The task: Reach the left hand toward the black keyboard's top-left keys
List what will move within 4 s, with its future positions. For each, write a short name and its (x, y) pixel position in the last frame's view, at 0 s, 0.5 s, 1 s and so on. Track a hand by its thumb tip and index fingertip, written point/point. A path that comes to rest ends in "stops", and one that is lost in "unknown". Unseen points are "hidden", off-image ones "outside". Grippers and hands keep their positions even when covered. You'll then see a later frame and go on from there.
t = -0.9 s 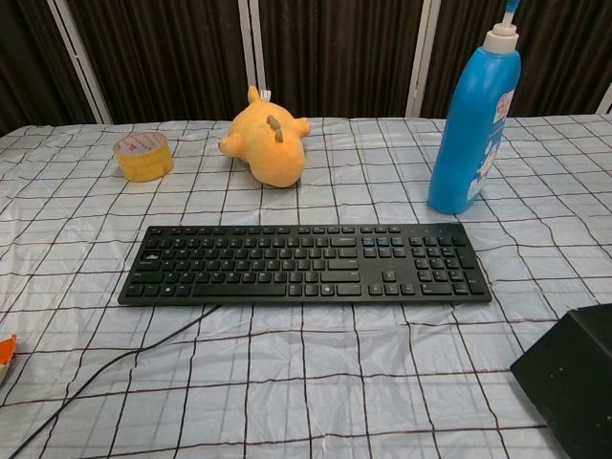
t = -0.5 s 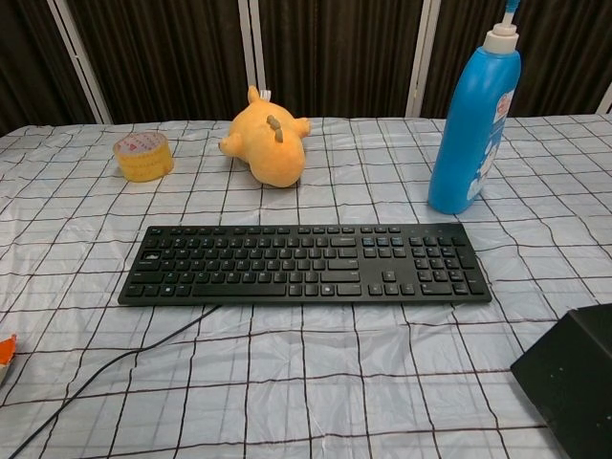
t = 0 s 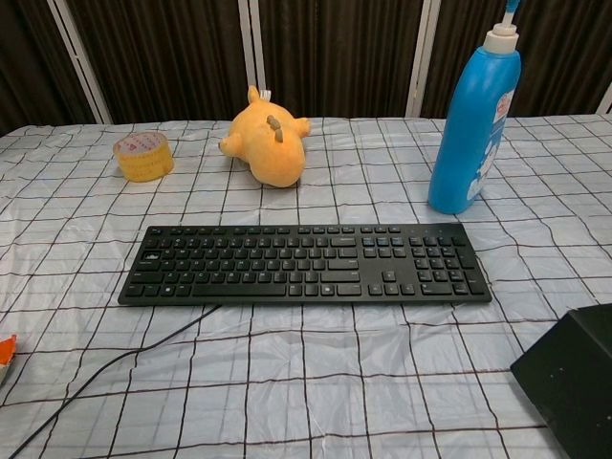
left robot hand: outside outside (0, 230)/(66, 187) (26, 295)/(122, 246) (56, 320)/(147, 267) (70, 327)/(153, 277) (76, 332)/(155, 284) (77, 334)/(154, 286) (80, 294)/(163, 243)

